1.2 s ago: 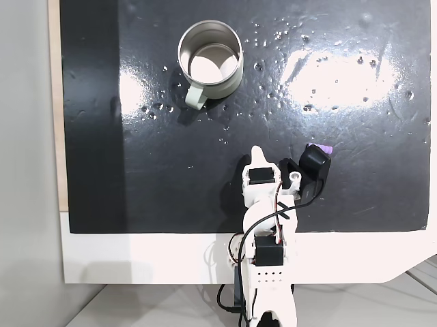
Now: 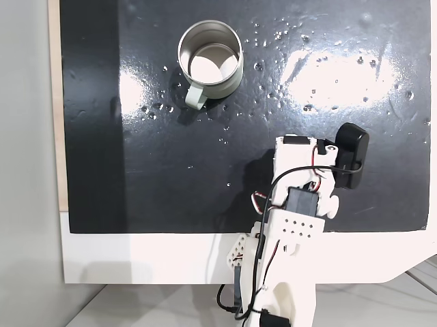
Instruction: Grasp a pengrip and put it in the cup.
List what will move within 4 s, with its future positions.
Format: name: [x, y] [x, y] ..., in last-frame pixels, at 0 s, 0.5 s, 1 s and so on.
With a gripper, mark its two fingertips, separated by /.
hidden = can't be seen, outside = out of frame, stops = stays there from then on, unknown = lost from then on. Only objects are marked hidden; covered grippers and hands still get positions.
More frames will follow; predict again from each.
purple pen grip: hidden hidden hidden hidden [320, 151] [315, 143] [309, 124] hidden hidden
white robot gripper: [294, 145]/[294, 149] [307, 140]/[306, 154] [314, 137]/[312, 159] [319, 141]/[317, 162] [322, 147]/[321, 162] [318, 139]/[317, 148] [285, 99]/[285, 108] [227, 54]/[229, 63] [210, 45]/[213, 55]

